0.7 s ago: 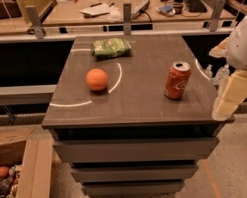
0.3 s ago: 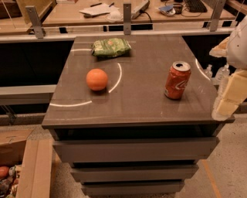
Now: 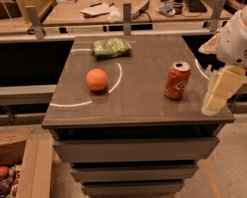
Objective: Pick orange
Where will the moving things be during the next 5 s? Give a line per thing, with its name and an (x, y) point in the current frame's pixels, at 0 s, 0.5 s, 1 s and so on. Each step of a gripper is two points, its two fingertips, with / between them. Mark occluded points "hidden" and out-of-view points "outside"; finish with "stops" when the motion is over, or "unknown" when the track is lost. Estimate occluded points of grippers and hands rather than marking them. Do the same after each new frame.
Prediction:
robot gripper: (207, 112)/(200, 50) (179, 102)/(172, 47) (156, 96)/(153, 47) (136, 92)/(137, 47) (127, 91)/(131, 48) (123, 92)/(130, 51) (113, 93)/(121, 54) (105, 95)/(112, 58) (98, 96)/(104, 60) (94, 95)/(99, 62) (92, 92)/(96, 65)

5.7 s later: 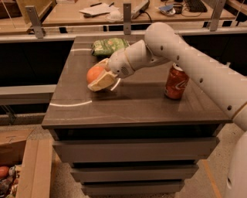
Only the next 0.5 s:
orange: (97, 77) (98, 66)
robot gripper: (90, 87)/(93, 68) (91, 77)/(93, 56)

